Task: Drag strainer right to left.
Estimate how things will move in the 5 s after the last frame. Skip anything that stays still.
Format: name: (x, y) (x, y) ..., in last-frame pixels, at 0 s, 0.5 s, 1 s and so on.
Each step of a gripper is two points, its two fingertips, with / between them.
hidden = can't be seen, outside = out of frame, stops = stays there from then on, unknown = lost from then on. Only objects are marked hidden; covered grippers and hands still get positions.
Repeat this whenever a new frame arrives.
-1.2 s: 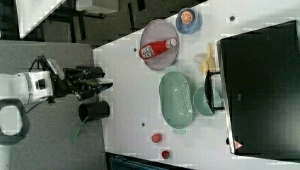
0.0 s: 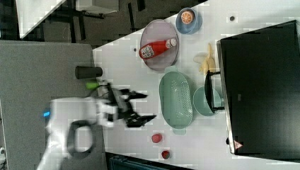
green oval strainer: (176, 100) (176, 100) (176, 100) (176, 100) (169, 100) (160, 103) (151, 105) (143, 105) (135, 105) (128, 105) (123, 106)
robot gripper: (147, 96)/(157, 116) (167, 94)/(172, 113) (178, 92)/(181, 111) (175, 91)/(177, 110) (167, 94)/(169, 112) (157, 96)/(158, 113) (147, 98)/(148, 115) (141, 98)/(141, 114) (134, 97)/(134, 113) (127, 98)/(128, 113) (119, 95)/(121, 113)

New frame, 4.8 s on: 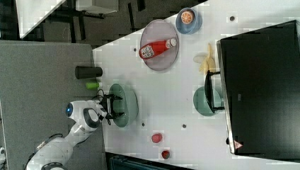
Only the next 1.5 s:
robot gripper: (123, 99)/(125, 113) (111, 90)/(116, 112) (99, 81)/(106, 110) (91, 75)/(100, 109)

